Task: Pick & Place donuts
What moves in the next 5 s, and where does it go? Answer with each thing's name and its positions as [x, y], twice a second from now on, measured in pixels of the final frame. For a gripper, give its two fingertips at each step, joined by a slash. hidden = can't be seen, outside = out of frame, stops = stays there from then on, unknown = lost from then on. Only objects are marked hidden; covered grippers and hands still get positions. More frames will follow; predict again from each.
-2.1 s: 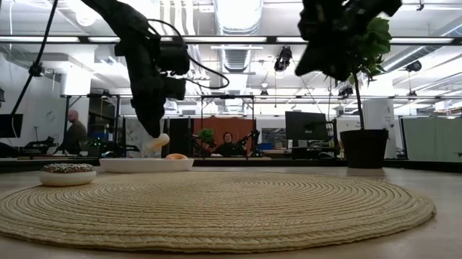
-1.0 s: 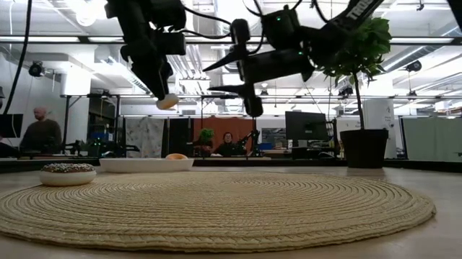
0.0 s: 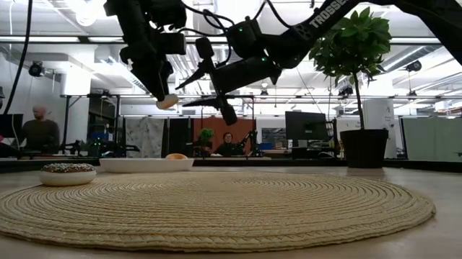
white glazed donut: [167, 101] [171, 101] [173, 104] [176, 103] [177, 103] [177, 103] [178, 103] [175, 91] [171, 80] [170, 74] [169, 68]
robot's left gripper: [166, 102]/[161, 101] [169, 100]/[165, 99] [171, 104]/[167, 103] [175, 103]/[172, 102] [176, 102]/[173, 101] [175, 101]/[172, 100] [165, 89]/[163, 86] [155, 75]/[158, 68] [159, 79]/[166, 66] [162, 72]/[166, 55] [164, 69]/[168, 51]
robot's right gripper: [176, 90]/[182, 104] [177, 92]/[183, 106] [177, 92]/[183, 106] [178, 94]/[183, 105] [179, 97]/[182, 104] [181, 100]/[182, 103] [181, 101]/[183, 104] [178, 91]/[179, 95] [175, 76]/[176, 80] [174, 61]/[174, 65] [174, 61]/[174, 64]

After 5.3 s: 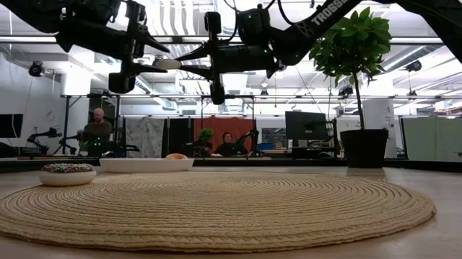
white glazed donut: [168, 64] [168, 63] [168, 63] [168, 63] [170, 60] [162, 86] [145, 115] [128, 144] [128, 155] [125, 159] [124, 160]
robot's left gripper: [164, 68]/[168, 52] [165, 65]/[167, 54] [165, 64]/[167, 55] [165, 63]/[166, 56] [165, 63]/[167, 56] [156, 87]/[159, 80] [137, 126]/[142, 120] [122, 143]/[127, 138] [122, 153]/[128, 149] [118, 160]/[125, 156] [116, 162]/[128, 154]
robot's right gripper: [174, 61]/[174, 64] [174, 61]/[174, 64] [174, 61]/[174, 64] [174, 61]/[174, 65] [179, 38]/[180, 53] [189, 4]/[188, 19] outside/[192, 8] outside/[192, 9] outside/[192, 11] [193, 2]/[192, 15] [193, 2]/[192, 15]

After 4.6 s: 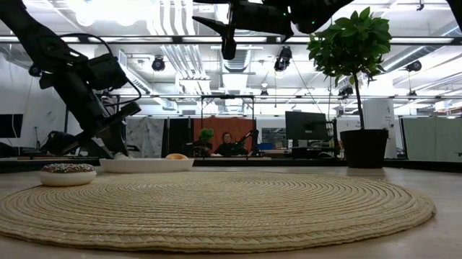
robot's left gripper: [118, 161]/[126, 156] [116, 161]/[129, 153] [110, 151]/[123, 145] [135, 115]/[145, 108] [132, 96]/[141, 87] [118, 79]/[127, 66] [97, 64]/[102, 47] [69, 68]/[76, 49] [38, 89]/[54, 73] [33, 130]/[56, 119] [28, 155]/[52, 146]
robot's right gripper: [193, 1]/[192, 15] [193, 1]/[192, 15] [193, 2]/[192, 15] outside/[192, 11] outside/[195, 6] [220, 18]/[220, 32] [238, 9]/[237, 24] [243, 8]/[243, 24] [244, 0]/[244, 17] [243, 2]/[243, 18] [242, 5]/[242, 20]

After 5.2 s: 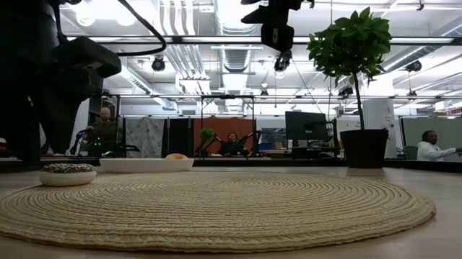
chocolate donut with sprinkles: [68, 175] [68, 175] [68, 175] [66, 174] [66, 175] [65, 175] [65, 174] [71, 164] [100, 128] [123, 127] [134, 139]
robot's left gripper: [34, 159]/[57, 151] [50, 165]/[73, 157] [45, 170]/[68, 163] [40, 173]/[60, 167] [49, 171]/[69, 165] [43, 178]/[64, 171] [48, 176]/[63, 171] [54, 166]/[64, 162] [85, 127]/[94, 123] [116, 128]/[123, 125] [126, 136]/[132, 135]

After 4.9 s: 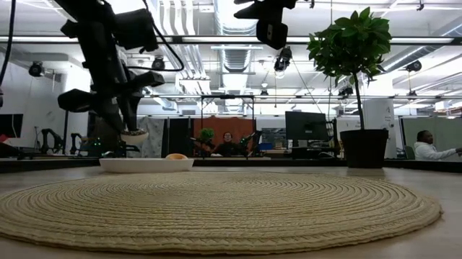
chocolate donut with sprinkles: [134, 136] [131, 150] hidden hidden hidden hidden hidden hidden hidden hidden hidden
robot's left gripper: [126, 134]/[132, 132] [123, 148]/[129, 147] [119, 153]/[130, 151] [133, 140]/[144, 136] [168, 111]/[170, 110] [196, 74]/[196, 74] [202, 27]/[202, 27] [200, 30]/[200, 30] [203, 21]/[203, 21] [176, 19]/[176, 19] [147, 14]/[147, 14]
robot's right gripper: [234, 5]/[235, 14] [233, 5]/[234, 13] [231, 0]/[231, 11] [229, 1]/[229, 10] [230, 4]/[231, 12] [242, 8]/[242, 8] [280, 1]/[280, 1] [306, 8]/[306, 8] [305, 15]/[305, 15] [320, 24]/[320, 24] [334, 32]/[334, 32]

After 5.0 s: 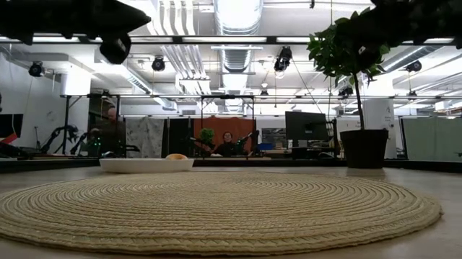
robot's left gripper: [147, 14]/[147, 14] [132, 31]/[132, 31] [124, 40]/[124, 40] [117, 46]/[117, 46] [112, 55]/[112, 55] [111, 65]/[111, 65] [109, 74]/[109, 74] stops
robot's right gripper: [334, 32]/[334, 32] [348, 35]/[348, 35] [360, 37]/[360, 37] [365, 41]/[365, 41] [365, 51]/[365, 51] [365, 61]/[365, 61] [367, 76]/[367, 76] [367, 74]/[367, 74] [365, 66]/[365, 66] [368, 59]/[368, 59] [372, 59]/[372, 59]

